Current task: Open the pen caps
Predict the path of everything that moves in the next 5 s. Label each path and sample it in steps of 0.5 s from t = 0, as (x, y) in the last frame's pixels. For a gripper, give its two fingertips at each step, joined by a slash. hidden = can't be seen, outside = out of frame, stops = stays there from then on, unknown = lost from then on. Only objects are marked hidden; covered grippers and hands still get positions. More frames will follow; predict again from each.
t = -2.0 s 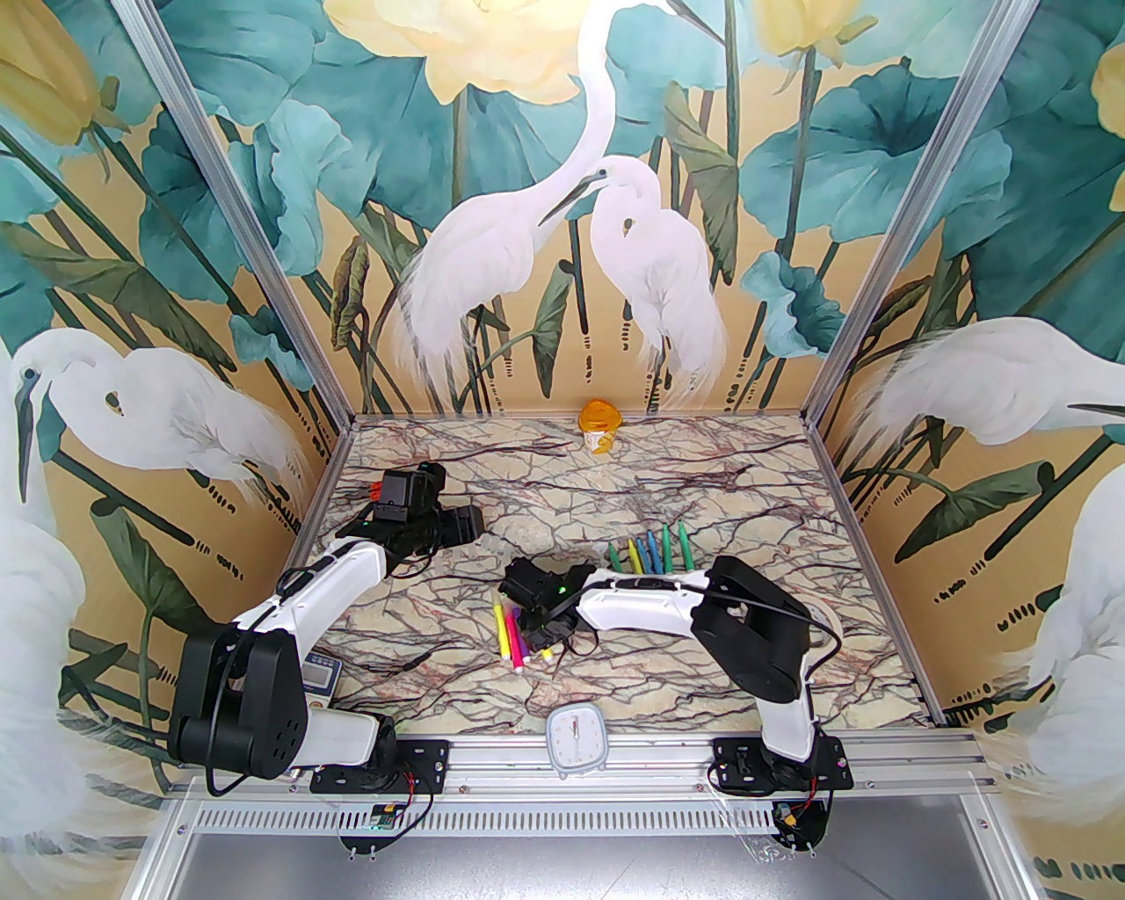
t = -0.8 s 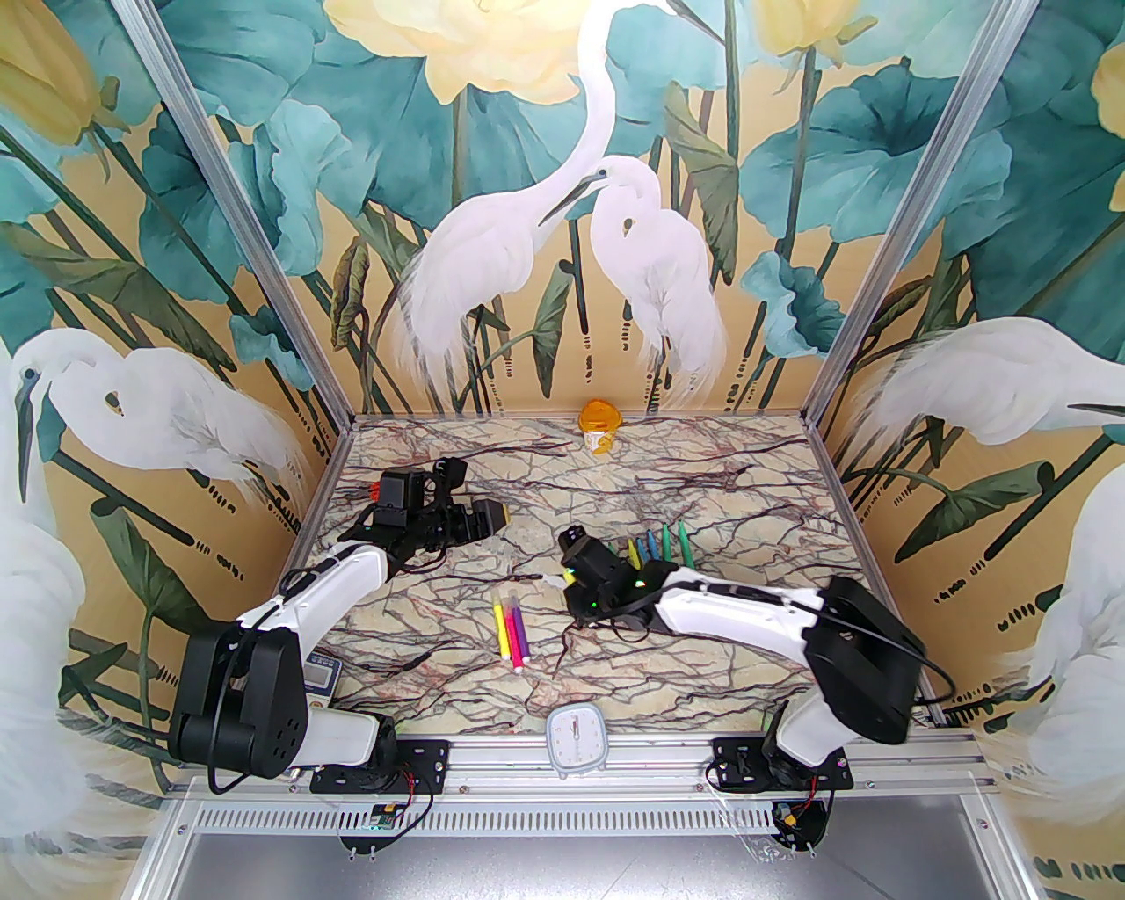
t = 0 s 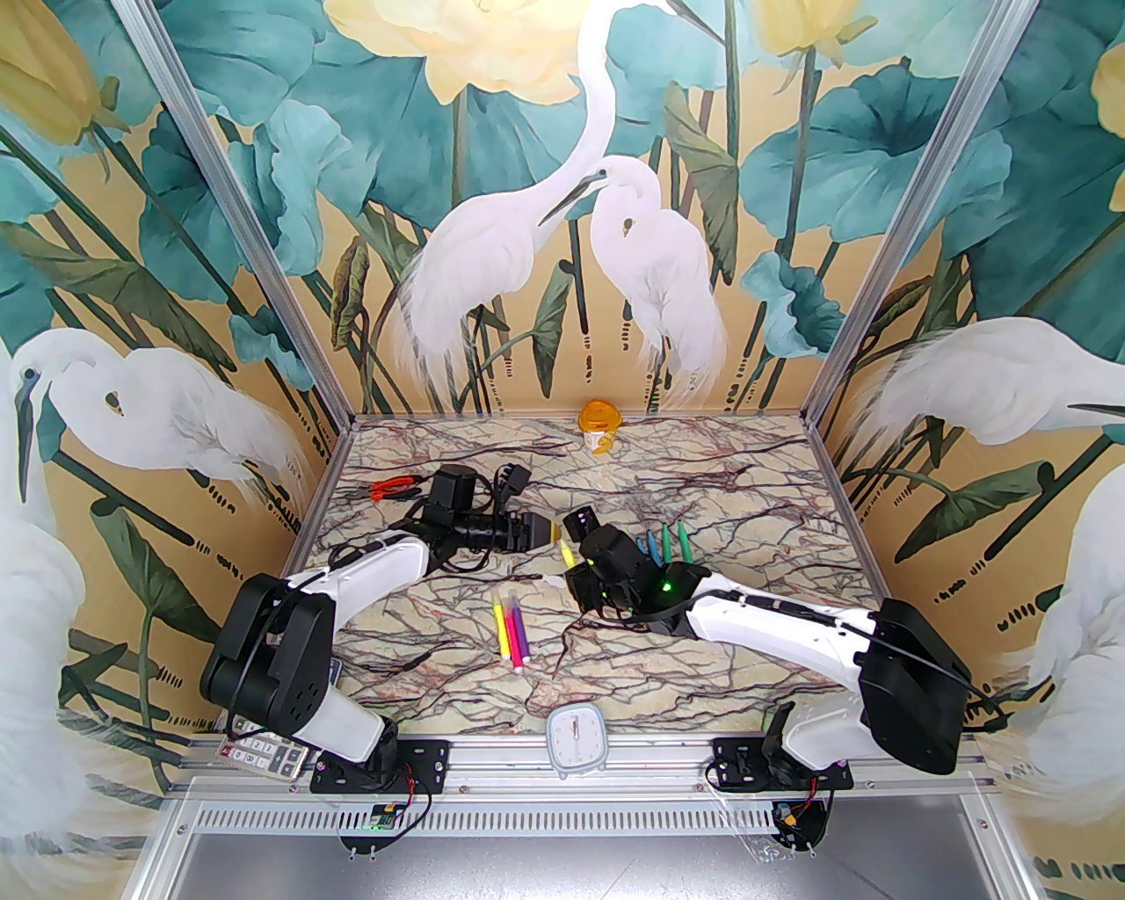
yellow highlighter pen: (575, 570) (575, 570) (577, 570) (577, 570) (580, 571) (586, 577) (598, 590) (605, 586) hidden hidden hidden
left gripper: (561, 538)/(559, 526) (564, 538)/(564, 526) (564, 536)/(564, 529) (565, 536)/(565, 531) (567, 536)/(567, 531) (570, 536)/(570, 531) (564, 523)/(564, 518) (540, 526)/(540, 520) (527, 540)/(527, 534) (526, 551)/(526, 546) (527, 558)/(527, 553)
right gripper: (573, 585)/(582, 582) (573, 586)/(582, 582) (574, 587)/(583, 584) (572, 587)/(582, 584) (575, 587)/(584, 584) (581, 591)/(590, 588) (593, 604)/(602, 601) (599, 603)/(607, 599) (598, 595)/(607, 592) stops

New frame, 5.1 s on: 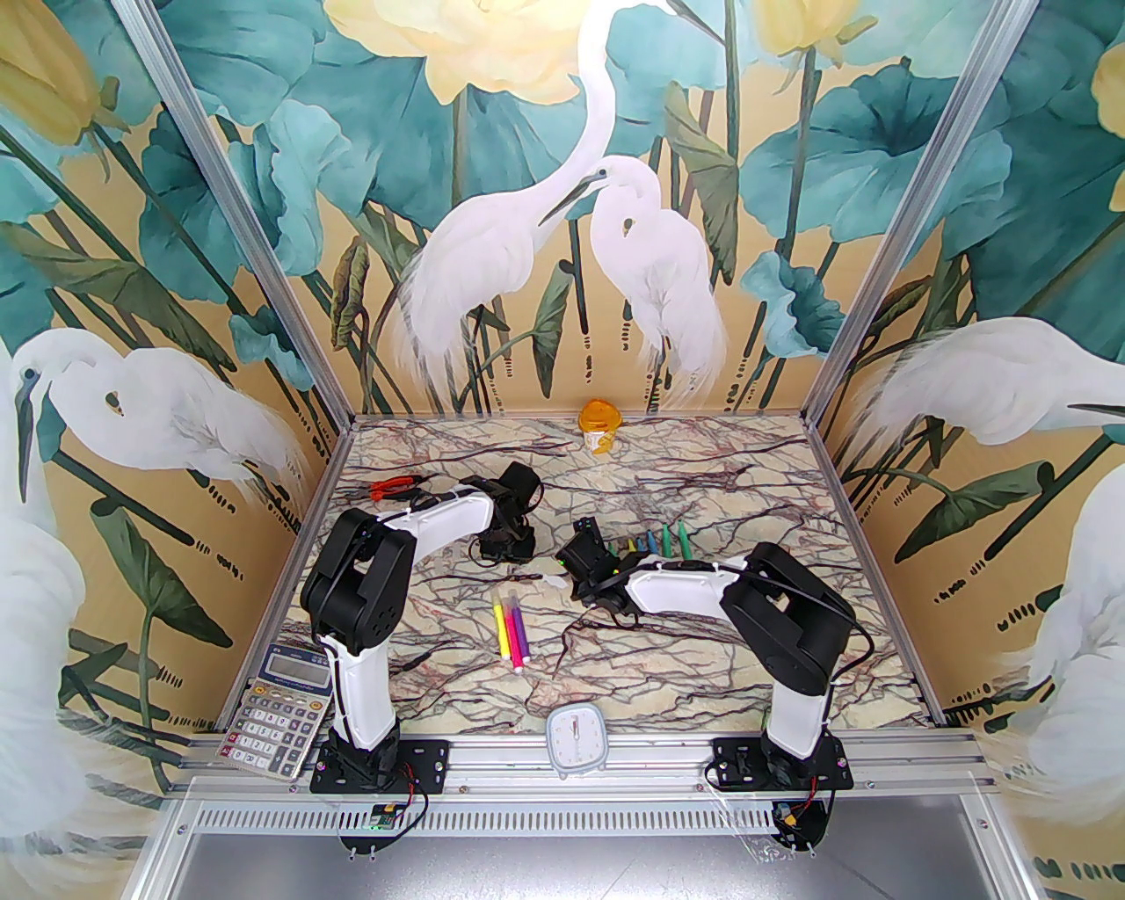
purple highlighter pen: (520, 628) (520, 628) (520, 628) (520, 628) (520, 628) (524, 628) (527, 628) (531, 628) (544, 616) (560, 594) (555, 583)
left gripper: (527, 559)/(527, 554) (527, 561)/(527, 552) (528, 558)/(528, 547) (522, 545)/(522, 534) (487, 543)/(485, 533) (487, 543)/(486, 533) (488, 543)/(486, 533) (489, 543)/(487, 533) (499, 538)/(498, 528) (523, 539)/(521, 528) (552, 547)/(551, 535)
right gripper: (594, 589)/(603, 585) (591, 589)/(605, 585) (585, 589)/(601, 585) (553, 602)/(569, 597) (517, 626)/(533, 621) (520, 628)/(533, 623) (523, 630)/(534, 626) (526, 633)/(534, 629) (539, 622)/(548, 618) (557, 603)/(565, 600) (559, 596)/(568, 592)

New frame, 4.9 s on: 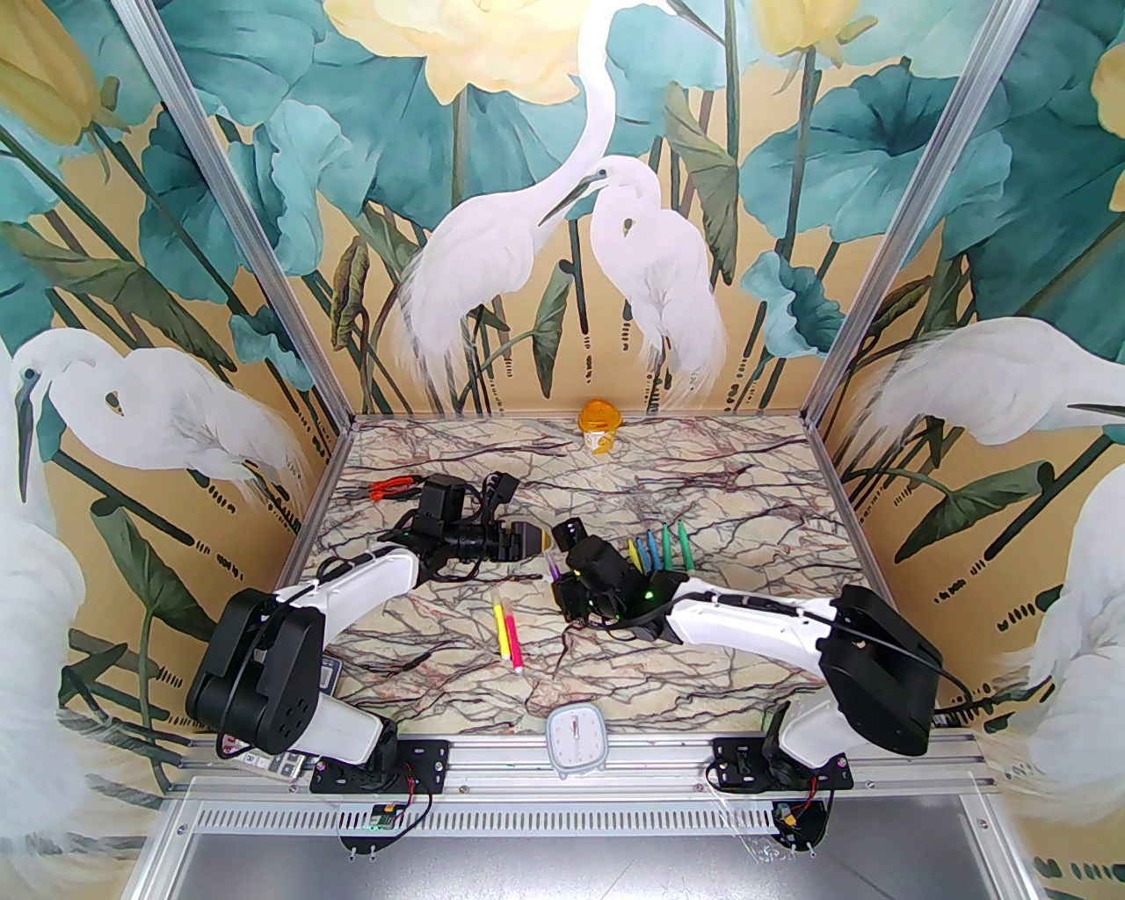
purple highlighter pen: (561, 580) (531, 594) (534, 594) (536, 592) (536, 592) (550, 591) (553, 589) (554, 589) (555, 589) (563, 593) (569, 592)
left gripper: (550, 547)/(548, 534) (559, 550)/(559, 538) (552, 543)/(552, 533) (529, 573)/(529, 562) (524, 591)/(526, 580) (536, 603)/(538, 592) (532, 584)/(533, 574) (516, 553)/(516, 542) (498, 532)/(496, 522) stops
right gripper: (559, 596)/(568, 592) (561, 594)/(569, 591) (557, 596)/(569, 591) (566, 589)/(577, 580) (559, 584)/(571, 575) (557, 577)/(569, 570) (562, 578)/(576, 572) (549, 582)/(565, 579) (546, 591)/(561, 589) (557, 595)/(567, 591) (564, 595)/(573, 591)

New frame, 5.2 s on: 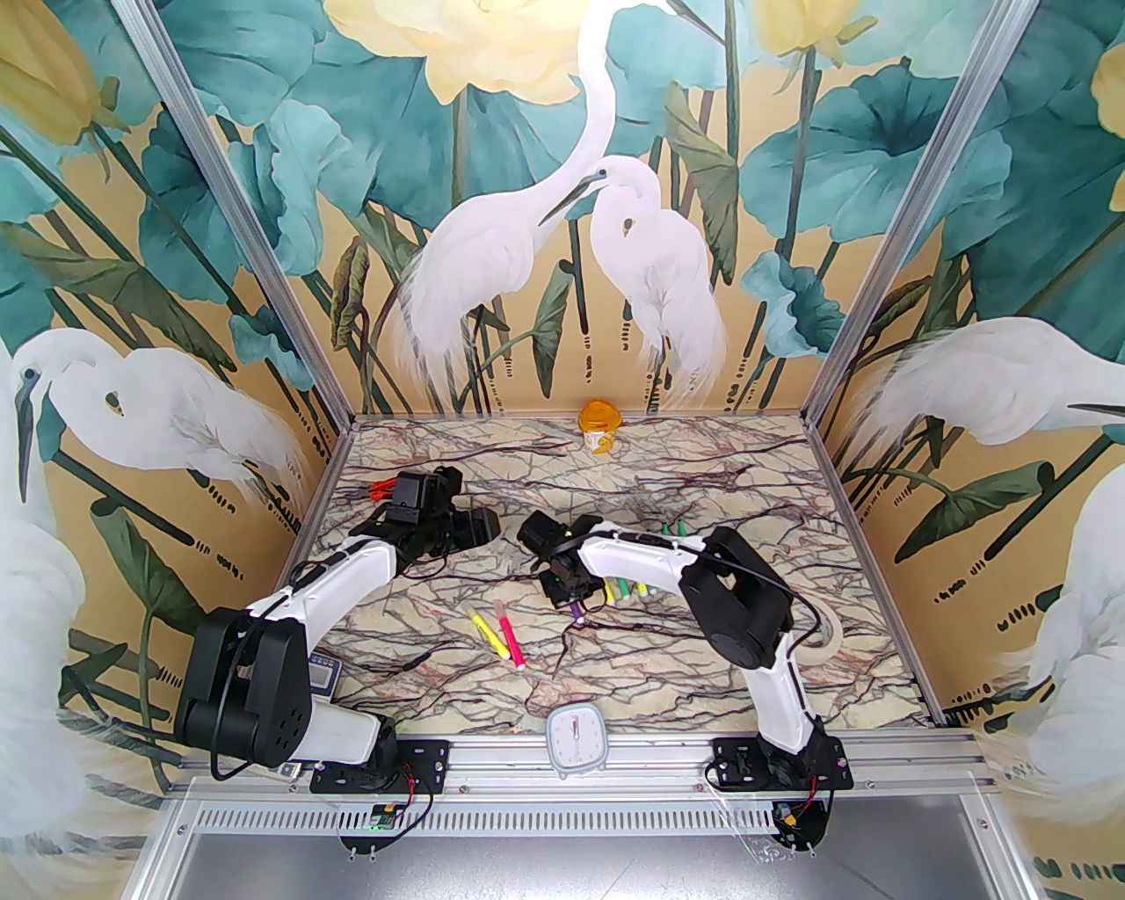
purple highlighter pen: (571, 591) (582, 585) (576, 577) (571, 569) (571, 568) (573, 570) (576, 574) (580, 578) (596, 599) hidden (594, 584)
left gripper: (501, 531)/(499, 520) (520, 533)/(519, 520) (544, 540)/(543, 528) (562, 546)/(562, 534) (562, 543)/(562, 534) (562, 539)/(562, 532) (561, 533)/(561, 527) (561, 527)/(561, 522) (540, 516)/(540, 511) (522, 540)/(522, 535) (524, 562)/(524, 557)
right gripper: (566, 594)/(575, 591) (575, 591)/(584, 587) (572, 586)/(581, 582) (569, 582)/(578, 578) (568, 582)/(577, 578) (569, 584)/(578, 580) (572, 588)/(581, 584) (575, 592)/(584, 589) (590, 611)/(599, 607) (583, 593)/(592, 590) (589, 589)/(598, 585)

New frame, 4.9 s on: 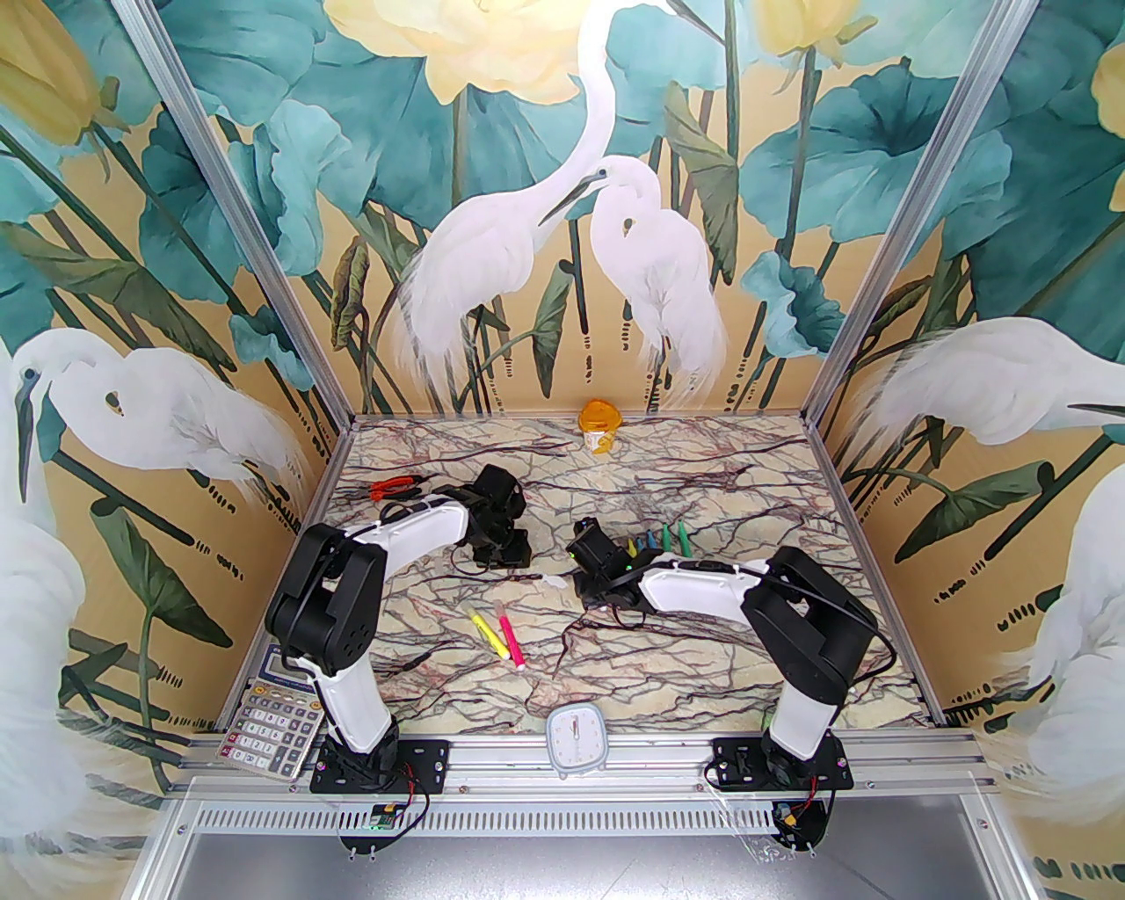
pink highlighter pen: (510, 636) (510, 636) (510, 636) (510, 636) (510, 636) (510, 636) (510, 636) (512, 636) (526, 625) (540, 614) (554, 603)
left gripper: (524, 562)/(524, 557) (526, 562)/(526, 557) (526, 564)/(526, 554) (528, 561)/(528, 550) (524, 547)/(523, 536) (486, 549)/(484, 538) (474, 551)/(471, 539) (473, 548)/(469, 536) (482, 547)/(479, 535) (492, 545)/(489, 534) (501, 543)/(499, 533)
right gripper: (589, 589)/(598, 585) (589, 589)/(598, 585) (585, 591)/(599, 585) (583, 587)/(598, 581) (561, 596)/(577, 591) (518, 616)/(534, 611) (502, 634)/(517, 628) (504, 638)/(515, 633) (520, 629)/(530, 624) (535, 619)/(544, 615) (550, 610)/(559, 606)

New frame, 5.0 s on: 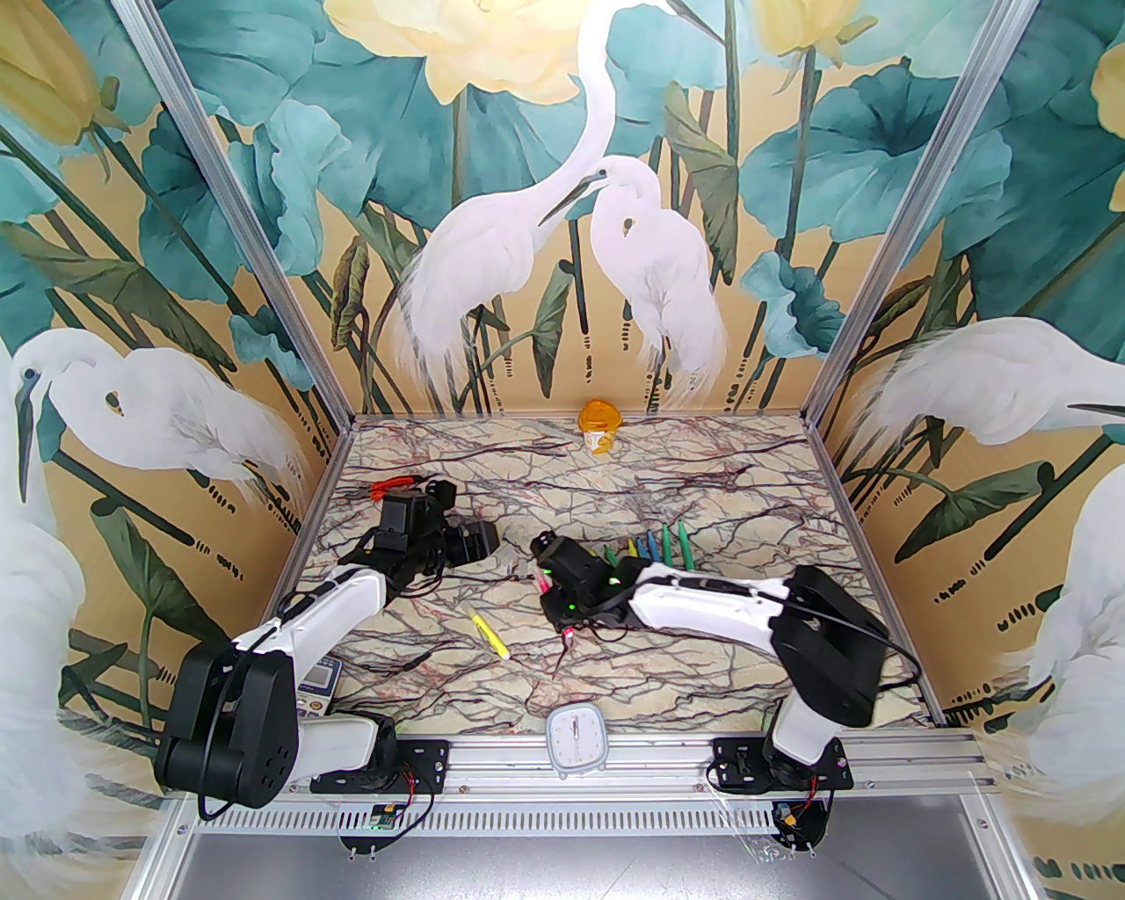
pink highlighter pen: (554, 603) (554, 592) (555, 589) (556, 586) (558, 583) (564, 579) (568, 584) (572, 598) hidden hidden hidden
left gripper: (501, 543)/(499, 533) (534, 543)/(533, 531) (541, 546)/(539, 535) (547, 549)/(546, 540) (552, 551)/(552, 543) (554, 547)/(554, 541) (554, 542)/(554, 537) (540, 524)/(540, 519) (534, 535)/(534, 529) (531, 555)/(531, 550) (534, 564)/(534, 559)
right gripper: (550, 610)/(559, 606) (554, 605)/(562, 601) (554, 602)/(562, 599) (554, 600)/(562, 596) (554, 598)/(563, 594) (557, 598)/(565, 594) (562, 601)/(571, 598) (568, 615)/(577, 612) (571, 607)/(580, 603) (573, 592)/(582, 589) (575, 591)/(584, 587)

